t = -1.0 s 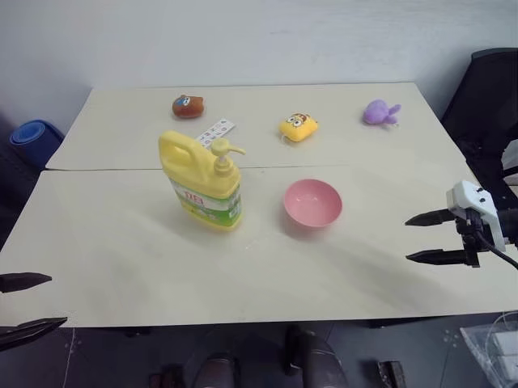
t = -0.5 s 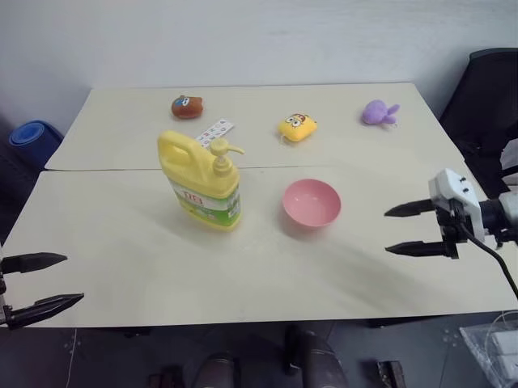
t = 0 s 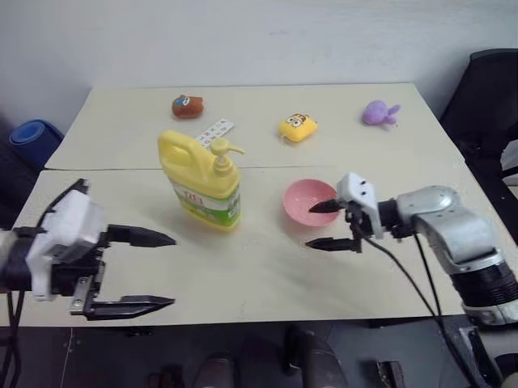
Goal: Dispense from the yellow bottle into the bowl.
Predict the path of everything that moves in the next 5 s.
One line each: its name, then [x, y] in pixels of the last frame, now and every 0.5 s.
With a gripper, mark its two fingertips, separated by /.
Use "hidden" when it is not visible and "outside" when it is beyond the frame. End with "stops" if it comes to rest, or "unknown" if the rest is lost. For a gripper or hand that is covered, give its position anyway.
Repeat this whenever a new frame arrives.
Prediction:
pink bowl: [312, 205] [308, 204] [306, 200] [282, 169] [256, 153] [245, 146] [240, 145] [241, 147] [244, 153] stops
left gripper: [176, 242]/[175, 301] [203, 236]/[203, 293] [205, 224]/[206, 278] [182, 154]/[187, 174] [202, 136]/[202, 140] [204, 138]/[204, 141] [204, 136]/[204, 139] [207, 136]/[207, 139] [208, 130]/[208, 133] [207, 135]/[207, 139] [207, 137]/[207, 141]
right gripper: [308, 211]/[305, 244] [299, 221]/[296, 233] [294, 217]/[291, 221] [287, 189]/[284, 196] [271, 175]/[270, 182] [265, 168]/[266, 175] [262, 166]/[263, 173] [264, 168]/[265, 174] [267, 173]/[269, 179] stops

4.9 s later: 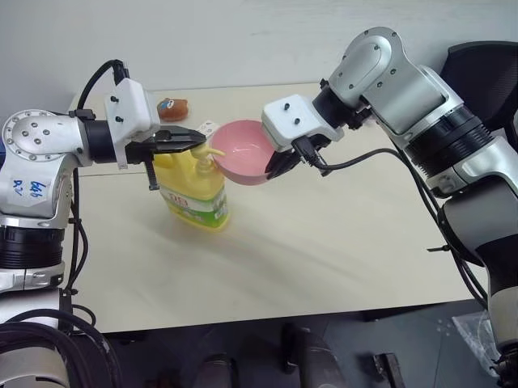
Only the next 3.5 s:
pink bowl: [244, 153] [244, 153] [242, 156] [239, 158] [238, 159] [242, 156] [270, 186] [281, 203]
left gripper: [206, 137]/[206, 141] [208, 137]/[208, 141] [209, 138]/[209, 141] [209, 140]/[209, 143] [211, 140]/[211, 143] [195, 105]/[203, 120] [106, 94]/[122, 130] [91, 204]/[110, 247]
right gripper: [265, 172]/[267, 179] [264, 174]/[265, 181] [262, 177]/[264, 184] [259, 179]/[261, 186] [258, 178]/[260, 185] [261, 176]/[263, 183] [285, 204]/[285, 211] [288, 223]/[288, 229]

